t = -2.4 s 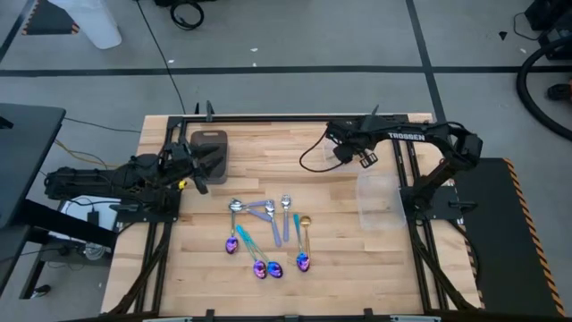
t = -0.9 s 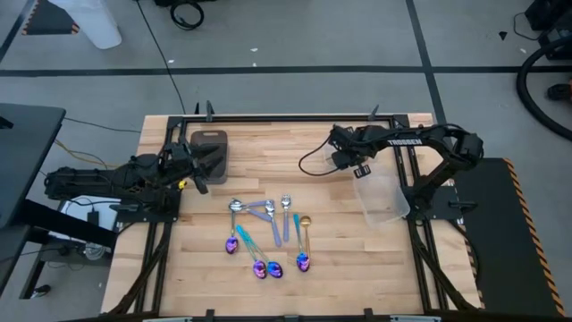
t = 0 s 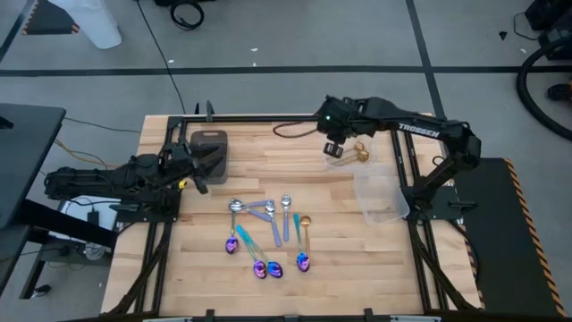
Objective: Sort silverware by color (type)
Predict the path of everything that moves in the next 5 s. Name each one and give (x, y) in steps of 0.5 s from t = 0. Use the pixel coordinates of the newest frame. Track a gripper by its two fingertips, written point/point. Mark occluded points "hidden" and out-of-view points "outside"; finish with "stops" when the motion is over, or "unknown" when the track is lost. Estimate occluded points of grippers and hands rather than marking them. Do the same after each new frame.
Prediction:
robot's right gripper: (330, 134)/(332, 128) (322, 116)/(325, 111) (317, 116)/(321, 111) (306, 138)/(309, 134) (294, 163)/(296, 160) (293, 192)/(295, 188) (290, 215)/(292, 211) (281, 231)/(282, 225) (274, 229)/(277, 219) (274, 229)/(278, 220) (281, 229)/(284, 222)

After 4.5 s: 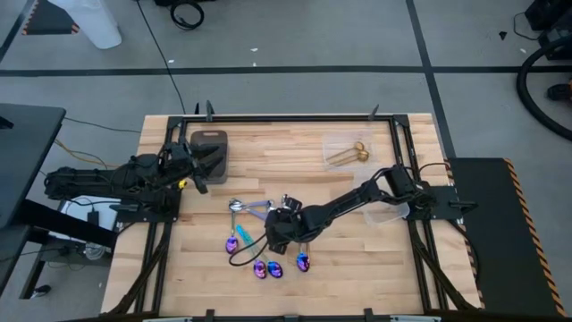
silver spoon with lavender handle: (273, 223) (277, 223) (280, 227) (282, 219) (286, 204) (296, 188) (316, 167) (339, 156) (355, 149) (369, 142) (379, 141)
robot's right gripper: (274, 229)/(278, 220) (281, 229)/(284, 222) (284, 228)/(285, 226) (284, 219)/(286, 216) (292, 205)/(293, 202) (299, 185)/(300, 182) (317, 169)/(319, 166) (338, 159)/(341, 156) (352, 153)/(354, 150) (364, 145)/(366, 143) (376, 141)/(379, 139)

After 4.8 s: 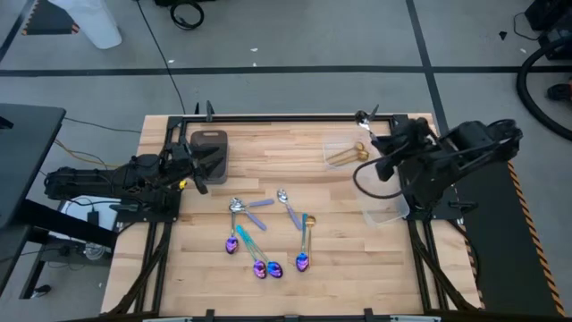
silver spoon with lavender handle: (378, 139) (381, 144) (382, 152) (381, 164) (380, 177) (379, 183) (377, 189) (376, 192) stops
robot's right gripper: (372, 142)/(375, 140) (380, 142)/(382, 140) (378, 155)/(380, 153) (379, 169)/(382, 168) (377, 177)/(379, 176) (378, 185)/(380, 183) (377, 189)/(379, 187) (377, 194)/(379, 193) stops

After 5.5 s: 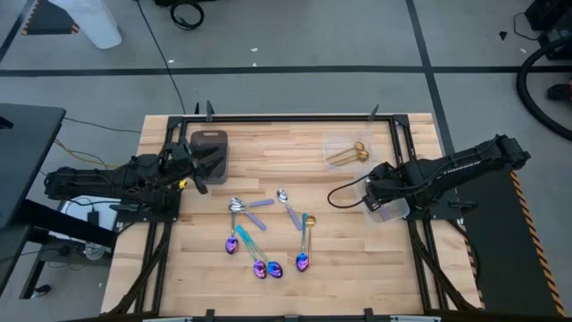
robot's left gripper: (220, 148)/(224, 157) (220, 148)/(224, 157) (222, 152)/(225, 161) (236, 179)/(237, 187) (243, 205)/(246, 210) (248, 206)/(252, 213) (255, 214)/(257, 222) (253, 215)/(253, 223) stops
robot's right gripper: (377, 195)/(382, 192) (377, 195)/(382, 192) (368, 189)/(372, 186) (332, 178)/(335, 174) (327, 168)/(329, 162) (329, 171)/(330, 165) stops

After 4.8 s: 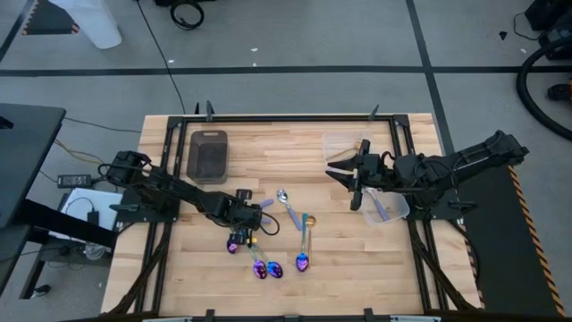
silver spoon with lavender handle: (250, 213) hidden hidden (264, 196) (271, 180) (284, 167) (299, 158) (307, 161) (312, 173) (314, 179) (314, 180)
robot's left gripper: (250, 218)/(250, 220) (255, 216)/(254, 219) (258, 208)/(258, 211) (263, 195)/(263, 198) (267, 172)/(267, 174) (284, 163)/(284, 166) (297, 154)/(297, 157) (307, 159)/(306, 162) (310, 169)/(310, 172) (313, 176)/(312, 179) (313, 178)/(312, 181)
robot's right gripper: (325, 172)/(327, 165) (325, 172)/(327, 165) (325, 172)/(327, 166) (325, 173)/(327, 166) (325, 174)/(327, 168) (322, 172)/(324, 165) (326, 178)/(330, 168) (322, 177)/(328, 165) (319, 184)/(323, 174) (318, 187)/(320, 180) (318, 186)/(318, 184)

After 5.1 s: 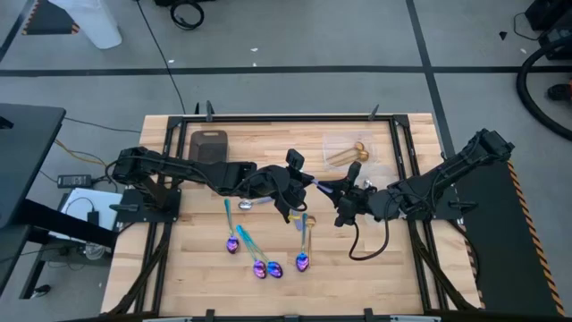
silver spoon with lavender handle: (314, 181) (316, 177) (319, 172) (323, 169) (328, 166) hidden hidden hidden hidden hidden hidden
robot's left gripper: (313, 177)/(312, 180) (309, 168)/(308, 178) (292, 177)/(290, 186) (283, 184)/(282, 192) (281, 201)/(281, 209) (277, 192)/(277, 201) (272, 180)/(273, 189) stops
robot's right gripper: (318, 187)/(318, 184) (317, 187)/(318, 184) (321, 183)/(322, 180) (330, 174)/(331, 171) (335, 171)/(336, 168) (344, 171)/(345, 168) (366, 178)/(368, 176) (376, 179)/(378, 177) (377, 185)/(378, 182) (382, 191)/(384, 189) (388, 208)/(392, 201)

